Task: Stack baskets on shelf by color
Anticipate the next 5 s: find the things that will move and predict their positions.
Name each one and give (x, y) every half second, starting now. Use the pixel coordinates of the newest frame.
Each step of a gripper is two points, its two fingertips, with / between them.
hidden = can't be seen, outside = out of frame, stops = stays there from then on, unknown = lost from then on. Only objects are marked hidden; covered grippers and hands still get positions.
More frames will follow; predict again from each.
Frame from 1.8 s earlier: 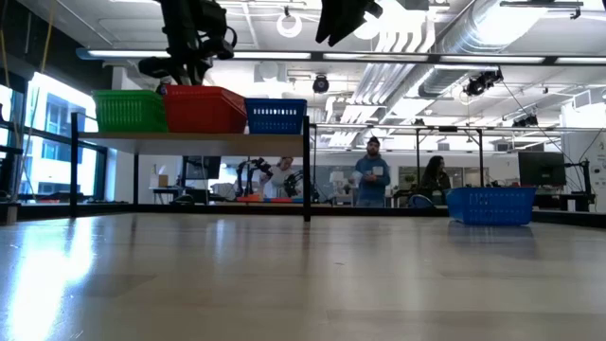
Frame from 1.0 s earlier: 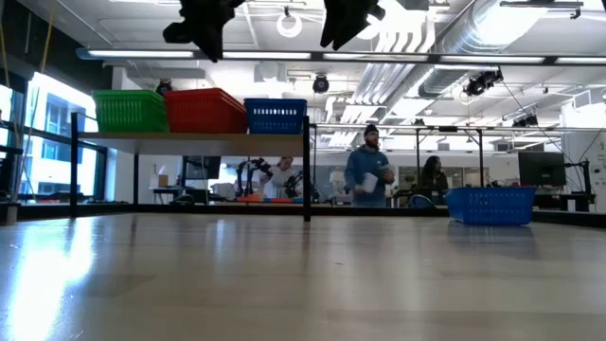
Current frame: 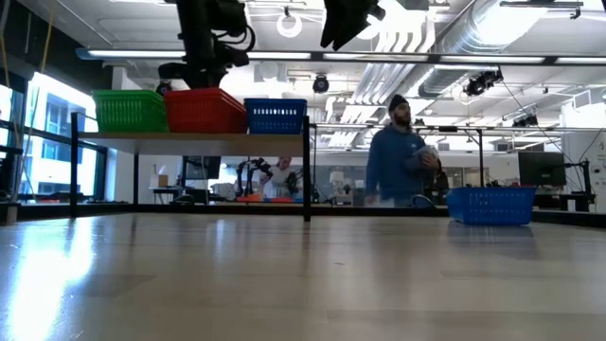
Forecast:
left gripper: (205, 102)/(210, 101) (202, 106)/(208, 106) (201, 109)/(207, 108) (203, 108)/(209, 107) (211, 106)/(217, 105) (213, 104)/(219, 103) (219, 105)/(225, 104) (226, 73)/(232, 71) (201, 18)/(206, 13) (157, 15)/(162, 9) (169, 11)/(172, 6)
right gripper: (322, 47)/(335, 50) (322, 47)/(335, 50) (323, 48)/(336, 51) (324, 49)/(337, 52) (324, 50)/(337, 52) (324, 50)/(337, 52) (324, 50)/(337, 52) (331, 55)/(345, 59) (353, 67)/(372, 72) (400, 111)/(422, 108) (434, 150)/(457, 146)

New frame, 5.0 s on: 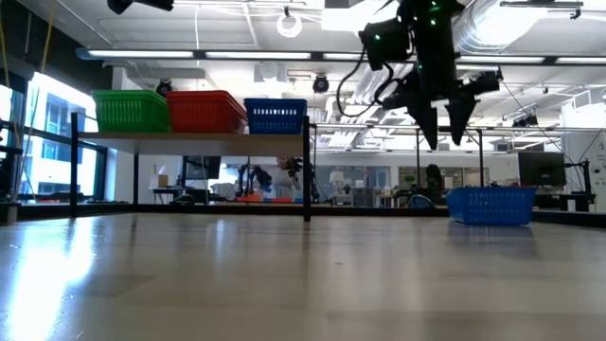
blue plastic basket: (490, 206) (490, 206) (490, 206) (475, 202) (422, 158) (387, 105) (360, 51) (319, 50) (294, 62) (292, 60) (292, 68)
left gripper: (169, 11)/(172, 6) (184, 14)/(188, 8) (200, 17)/(204, 11) (203, 20)/(207, 13) (203, 21)/(206, 13) (203, 21)/(206, 13) (203, 21)/(206, 13) (201, 23)/(205, 16) (201, 24)/(205, 16) (204, 26)/(208, 18) (207, 29)/(211, 22)
right gripper: (434, 150)/(457, 146) (441, 172)/(462, 170) (447, 195)/(467, 193) (441, 192)/(449, 191) (397, 142)/(402, 140) (369, 86)/(373, 84) (346, 31)/(350, 30) (307, 29)/(311, 29) (282, 37)/(286, 36) (279, 36)/(283, 36) (279, 43)/(283, 43)

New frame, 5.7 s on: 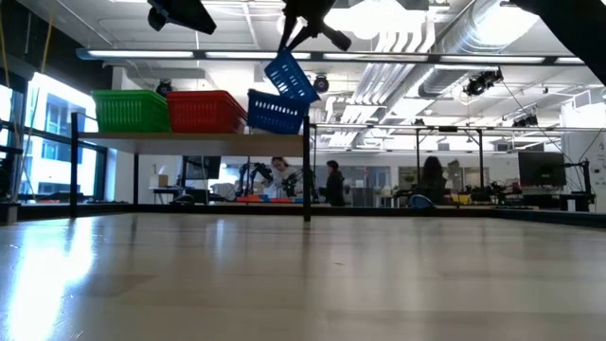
blue plastic basket: (292, 79) (283, 83) (279, 88) (276, 93) (275, 97) (275, 97) (275, 97) (275, 97) (275, 97) (271, 97) (264, 98)
right gripper: (278, 54)/(283, 54) (274, 52)/(286, 54) (282, 58)/(295, 62) (294, 67)/(305, 71) (295, 70)/(304, 75) (288, 75)/(294, 80) (286, 87)/(290, 91) (286, 95)/(292, 100) (288, 99)/(296, 105) (288, 100)/(299, 106) (284, 99)/(294, 104)

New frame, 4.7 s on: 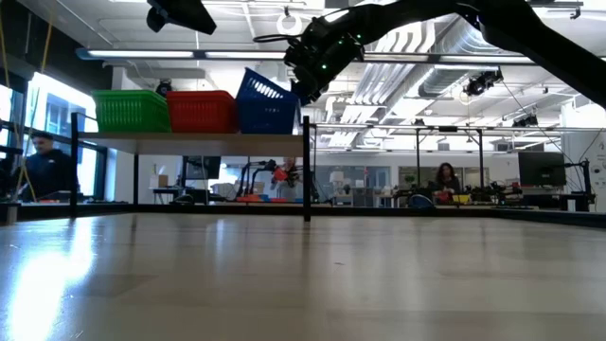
blue plastic basket: (267, 98) (262, 99) (262, 99) (272, 100) (276, 102) (271, 107) (267, 111) stops
left gripper: (211, 34)/(216, 27) (211, 34)/(216, 27) (211, 34)/(216, 27) (211, 34)/(216, 27) (211, 34)/(216, 27) (212, 36)/(216, 29) (215, 56)/(221, 51) (213, 71)/(220, 68) (209, 75)/(215, 72) (206, 76)/(213, 72) (191, 70)/(197, 65)
right gripper: (288, 99)/(301, 106) (282, 99)/(289, 103) (281, 99)/(287, 103) (294, 99)/(299, 104) (296, 99)/(301, 103) (296, 102)/(301, 106) (289, 93)/(293, 96) (278, 81)/(282, 84) (278, 88)/(282, 90) (284, 96)/(289, 99) (283, 96)/(288, 98)

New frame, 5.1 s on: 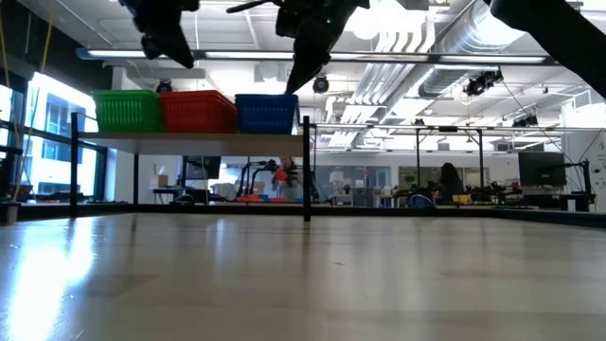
left gripper: (188, 68)/(193, 63) (187, 91)/(192, 88) (201, 109)/(205, 106) (209, 99)/(214, 95) (198, 63)/(203, 58) (162, 17)/(167, 12) (138, 20)/(140, 13) (140, 34)/(134, 22) (143, 48)/(135, 35) (145, 58)/(138, 45) (147, 68)/(140, 56)
right gripper: (283, 96)/(288, 98) (288, 78)/(293, 81) (299, 69)/(303, 73) (300, 70)/(304, 75) (297, 63)/(302, 69) (288, 45)/(295, 53) (292, 22)/(300, 32) (320, 9)/(328, 18) (352, 8)/(358, 18) (386, 17)/(391, 27) (420, 26)/(424, 36)

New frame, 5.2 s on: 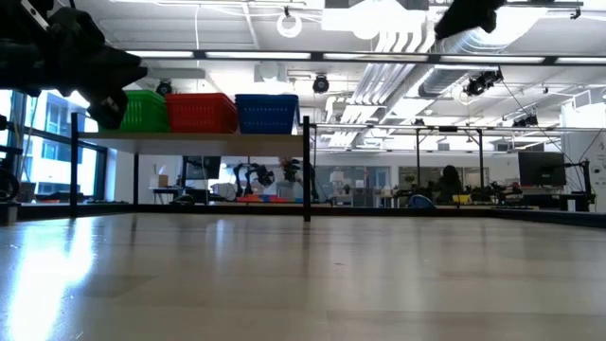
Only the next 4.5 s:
right gripper: (434, 29)/(437, 40) (463, 38)/(462, 50) (492, 46)/(487, 61) (480, 65)/(475, 78) (468, 83)/(463, 96) (463, 90)/(458, 103) stops

